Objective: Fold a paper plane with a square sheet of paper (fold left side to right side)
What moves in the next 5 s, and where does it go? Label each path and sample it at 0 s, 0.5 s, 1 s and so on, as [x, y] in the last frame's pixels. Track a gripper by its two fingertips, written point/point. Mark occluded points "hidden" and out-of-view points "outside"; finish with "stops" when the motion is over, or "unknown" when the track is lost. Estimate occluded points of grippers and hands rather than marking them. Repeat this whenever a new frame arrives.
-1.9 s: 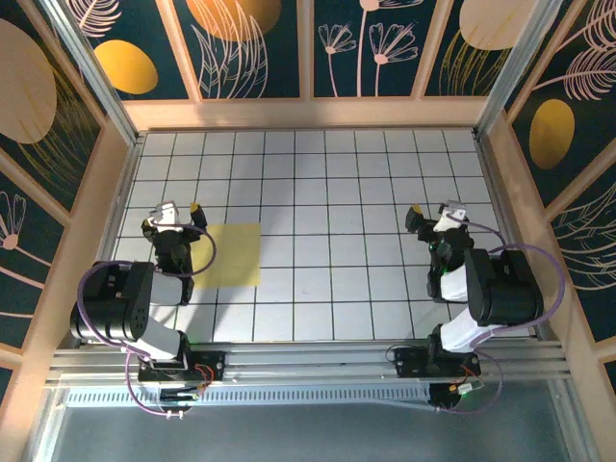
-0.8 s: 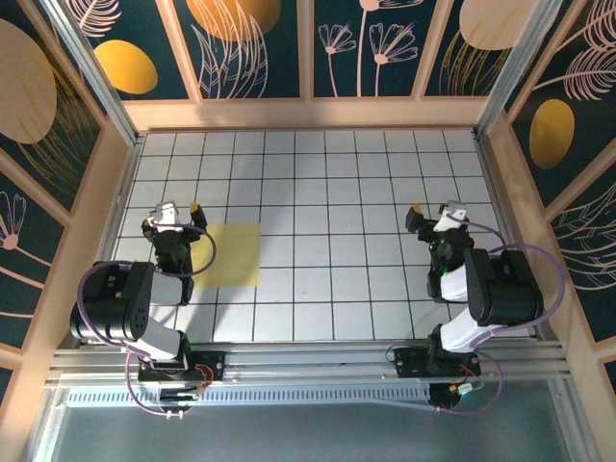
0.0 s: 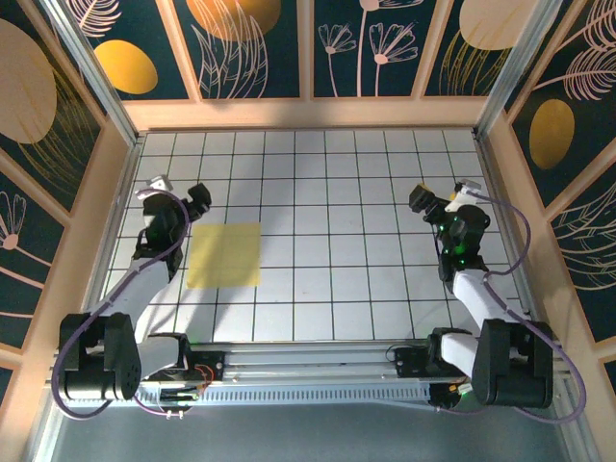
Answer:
yellow paper sheet: [224, 254] [224, 254] [247, 252] [285, 247] [300, 245] [300, 245] [300, 245] [301, 243] [300, 243] [303, 246] [333, 216]
robot's left gripper: [168, 201]/[197, 187] [219, 251]/[239, 238] [243, 251]/[260, 239] [288, 244]/[302, 230] [298, 235]/[314, 220] [272, 245]/[283, 238] [272, 259]/[279, 254] [273, 260]/[280, 255] [274, 259]/[281, 255] [266, 251]/[277, 242] [246, 221]/[258, 212]
robot's right gripper: [421, 186]/[450, 196] [408, 198]/[433, 213] [406, 204]/[431, 219] [405, 206]/[429, 220] [385, 203]/[411, 214] [326, 215]/[356, 217] [302, 224]/[332, 219] [301, 230]/[329, 224] [303, 240]/[321, 234] [309, 243]/[315, 242] [332, 213]/[336, 214]

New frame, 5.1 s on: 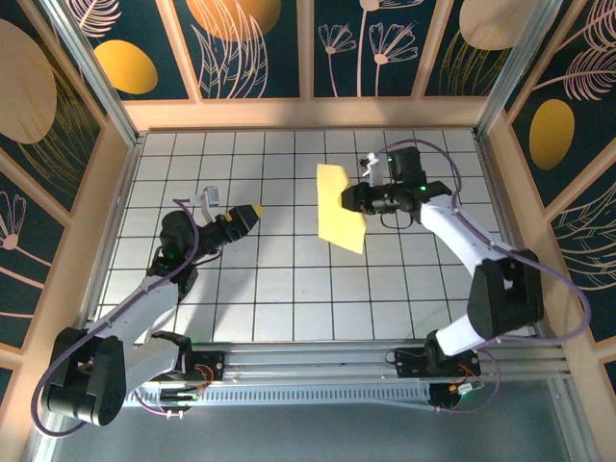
yellow paper sheet: [340, 208] [327, 199] [303, 206] [307, 204] [304, 236] [299, 244] [299, 245] [299, 246] [304, 246] [309, 244] [311, 244]
robot's left gripper: [249, 214]/[260, 208] [262, 202]/[268, 208] [278, 195]/[281, 208] [284, 205]/[284, 205] [284, 234]/[284, 234] [280, 243]/[280, 243] [280, 244]/[280, 244] [278, 245]/[282, 244] [281, 240]/[293, 235] [297, 233]/[309, 228] [305, 239]/[312, 236]
robot's right gripper: [338, 203]/[342, 204] [329, 201]/[330, 200] [311, 206]/[311, 205] [321, 197]/[326, 194] [352, 202]/[367, 205] [336, 227]/[342, 228] [328, 241]/[328, 241] stops

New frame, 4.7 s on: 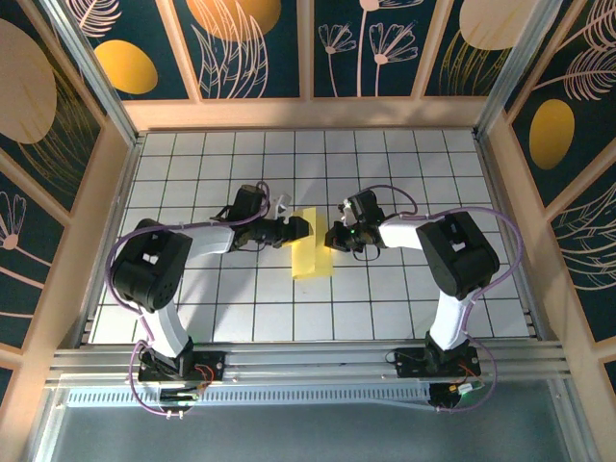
robot's left gripper: [300, 238]/[312, 233] [306, 239]/[309, 238] [306, 238]/[306, 238] [306, 238]/[306, 238] [306, 239]/[306, 239] [301, 237]/[307, 235] [286, 230]/[299, 226] [294, 245]/[306, 243] stops
robot's right gripper: [326, 244]/[326, 244] [326, 245]/[326, 245] [326, 244]/[327, 244] [331, 230]/[340, 235] [315, 242]/[322, 246] [316, 242]/[316, 242] [321, 245]/[321, 245] [322, 245]/[322, 246] [324, 240]/[330, 243] [350, 226]/[359, 230] [352, 229]/[361, 234]

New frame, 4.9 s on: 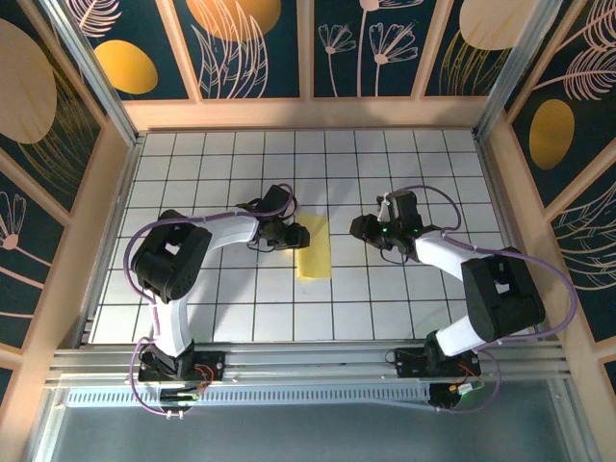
robot's left gripper: [296, 245]/[306, 244] [295, 245]/[306, 244] [295, 245]/[306, 244] [295, 245]/[307, 244] [295, 245]/[307, 244] [295, 245]/[307, 244] [295, 245]/[307, 244] [295, 245]/[307, 244] [295, 245]/[307, 244] [295, 245]/[307, 244] [285, 236]/[302, 235]
robot's right gripper: [352, 229]/[361, 234] [352, 230]/[361, 234] [351, 230]/[360, 234] [351, 230]/[360, 234] [350, 230]/[359, 235] [350, 230]/[359, 235] [350, 230]/[359, 235] [347, 233]/[356, 237] [323, 246]/[323, 246] stops

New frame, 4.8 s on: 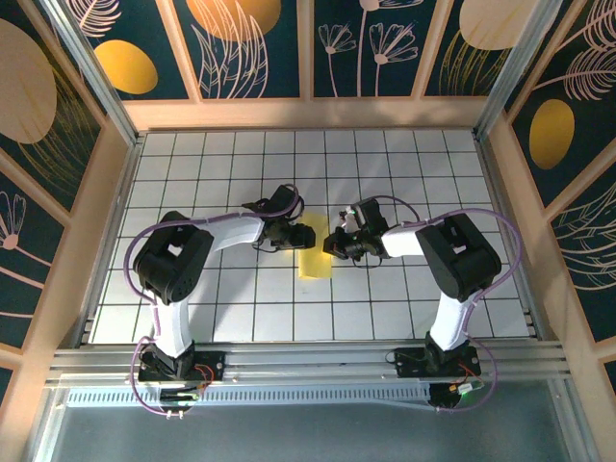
robot's left gripper: [294, 244]/[309, 243] [294, 215]/[304, 215] [309, 243]/[311, 243] [303, 247]/[305, 247] [292, 248]/[293, 248] [297, 246]/[297, 246] [306, 249]/[306, 249] stops
robot's right gripper: [323, 251]/[323, 251] [323, 251]/[323, 251] [323, 251]/[323, 251] [323, 251]/[323, 251] [323, 251]/[323, 251] [323, 251]/[323, 251] [323, 251]/[323, 251] [323, 250]/[323, 250] [316, 238]/[316, 238] [309, 235]/[309, 235] [310, 236]/[310, 236]

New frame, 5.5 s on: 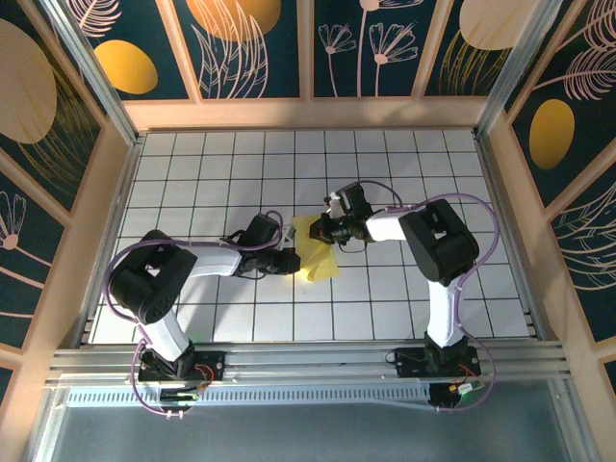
robot's left gripper: [299, 267]/[299, 267] [312, 246]/[312, 246] [313, 257]/[313, 257] [310, 263]/[310, 263] [305, 276]/[305, 276] [311, 268]/[311, 268] [312, 275]/[312, 275] [303, 285]/[303, 285] [309, 254]/[309, 254] stops
robot's right gripper: [310, 236]/[310, 236] [310, 236]/[310, 236] [310, 236]/[310, 236] [310, 236]/[310, 236] [310, 236]/[310, 236] [310, 236]/[310, 236] [310, 236]/[310, 236] [310, 236]/[310, 236] [310, 236]/[310, 236] [309, 235]/[311, 236] [324, 231]/[327, 232]

